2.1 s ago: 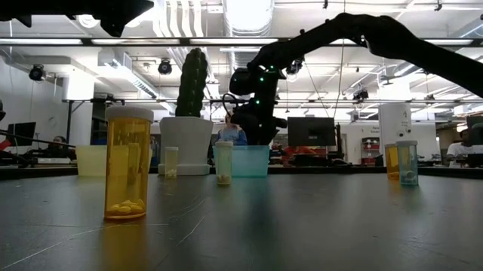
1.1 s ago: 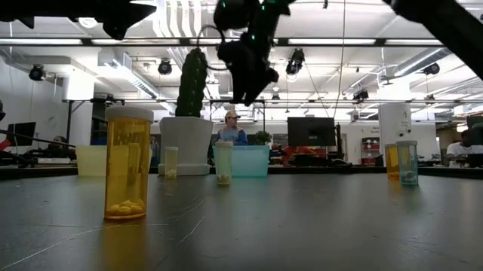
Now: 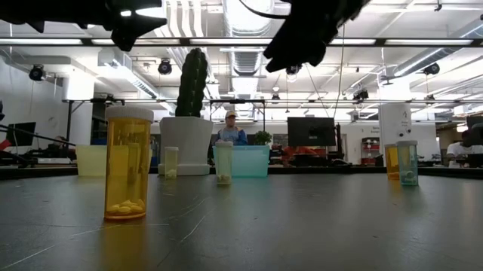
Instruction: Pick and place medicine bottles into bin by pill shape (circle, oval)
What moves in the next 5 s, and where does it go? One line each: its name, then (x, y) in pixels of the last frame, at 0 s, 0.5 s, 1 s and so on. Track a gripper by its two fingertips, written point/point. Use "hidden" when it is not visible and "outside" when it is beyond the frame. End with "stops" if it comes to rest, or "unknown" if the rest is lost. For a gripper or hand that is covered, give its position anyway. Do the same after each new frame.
pale green pill bottle: (223, 163) (223, 163) (223, 163) (223, 163) (223, 163) (223, 163) (223, 163) (223, 163) (223, 163) (221, 150) (197, 105)
left gripper: (168, 21)/(162, 4) (180, 41)/(172, 17) (182, 39)/(174, 11) (193, 51)/(188, 25) (212, 67)/(211, 45) (224, 107)/(224, 97) (225, 139)/(229, 135) (226, 148)/(231, 145) (226, 154)/(232, 151) (223, 142)/(228, 138) (197, 97)/(201, 93)
right gripper: (263, 54)/(266, 69) (279, 41)/(278, 55) (288, 41)/(284, 56) (302, 24)/(294, 38) (321, 5)/(311, 17) (331, 3)/(321, 15) (332, 3)/(321, 14) (332, 4)/(321, 15) (332, 5)/(321, 16) (332, 6)/(321, 18) (330, 9)/(321, 21)

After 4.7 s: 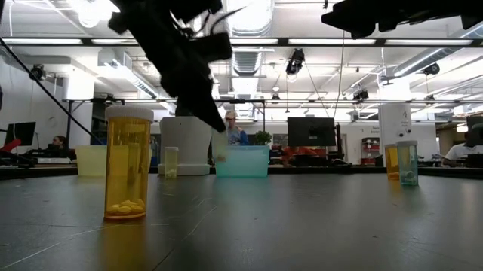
pale green pill bottle: (220, 141) (182, 81) (134, 83) hidden hidden hidden hidden hidden hidden hidden hidden
left gripper: (221, 133)/(226, 129) (180, 73)/(185, 69) (132, 78)/(139, 75) (118, 106)/(124, 105) (118, 138)/(126, 137) (125, 150)/(133, 149) (123, 150)/(135, 149) (122, 141)/(137, 141) (135, 104)/(146, 100) (138, 91)/(145, 87) (132, 105)/(136, 103)

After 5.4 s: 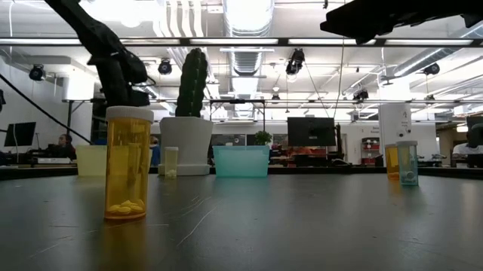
left gripper: (127, 132)/(131, 130) (126, 140)/(131, 139) (124, 142)/(130, 141) (128, 123)/(134, 122) (147, 75)/(150, 72) (157, 48)/(160, 45) (160, 44)/(163, 40) (161, 45)/(164, 41) (162, 47)/(164, 43) stops
right gripper: (326, 14)/(320, 26) (327, 17)/(321, 29) (327, 17)/(321, 29) (327, 17)/(321, 29) (327, 17)/(321, 29) (324, 28)/(324, 46) (330, 42)/(332, 68) (361, 82)/(373, 101) (399, 111)/(418, 117) (413, 124)/(429, 127) (402, 148)/(420, 145)

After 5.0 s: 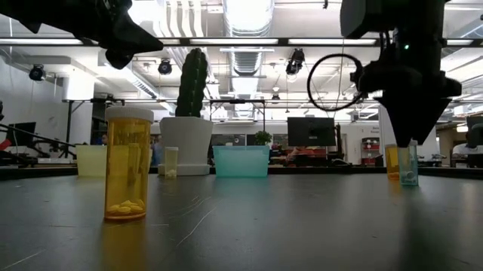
blue pill bottle: (408, 163) (407, 163) (347, 127) (287, 91) (261, 79) (256, 82) (255, 80) (255, 80) (233, 88) (177, 96) (130, 95)
left gripper: (162, 49)/(164, 45) (162, 49)/(164, 45) (177, 48)/(179, 44) (192, 48)/(195, 42) (214, 58)/(215, 48) (240, 75)/(238, 60) (254, 92)/(258, 72) (260, 95)/(260, 83) (236, 102)/(236, 92) (177, 107)/(177, 100) (126, 104)/(132, 99)
right gripper: (402, 148)/(420, 145) (402, 160)/(413, 156) (347, 127)/(350, 120) (291, 94)/(287, 84) (266, 83)/(259, 71) (263, 85)/(255, 73) (260, 82)/(254, 71) (260, 83)/(253, 70) (266, 69)/(259, 53) (274, 55)/(268, 39) (271, 67)/(265, 54)

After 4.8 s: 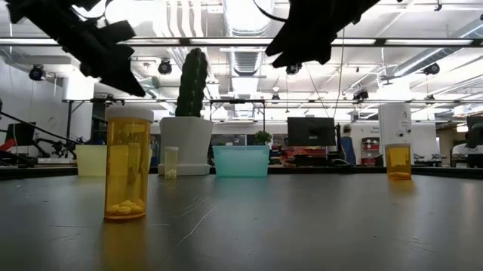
blue pill bottle: (143, 88) (112, 105) hidden hidden hidden hidden hidden hidden hidden hidden hidden
left gripper: (142, 97)/(146, 93) (103, 115)/(112, 109) (99, 130)/(110, 126) (95, 145)/(108, 144) (98, 140)/(111, 139) (105, 122)/(118, 120) (128, 98)/(134, 93) (157, 66)/(156, 58) (171, 31)/(171, 26) (170, 31)/(170, 26) (163, 27)/(162, 23)
right gripper: (272, 66)/(266, 53) (270, 69)/(264, 56) (271, 69)/(265, 57) (271, 70)/(265, 59) (273, 72)/(267, 61) (275, 74)/(269, 64) (281, 83)/(274, 73) (297, 97)/(287, 88) (344, 117)/(327, 111) (391, 125)/(364, 127) (408, 137)/(379, 143)

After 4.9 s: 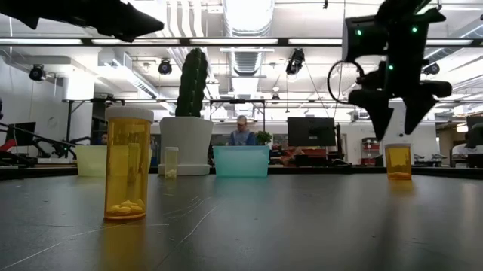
short amber pill bottle: (398, 162) (399, 162) (396, 162) (381, 152) (338, 125) (282, 107) (260, 115) (257, 132) (254, 150) (254, 150) (255, 154)
right gripper: (408, 135)/(380, 141) (409, 148)/(379, 153) (406, 154)/(376, 158) (391, 145)/(366, 148) (349, 119)/(327, 121) (292, 102)/(273, 103) (269, 110)/(251, 112) (266, 127)/(248, 129) (263, 144)/(245, 146) stops

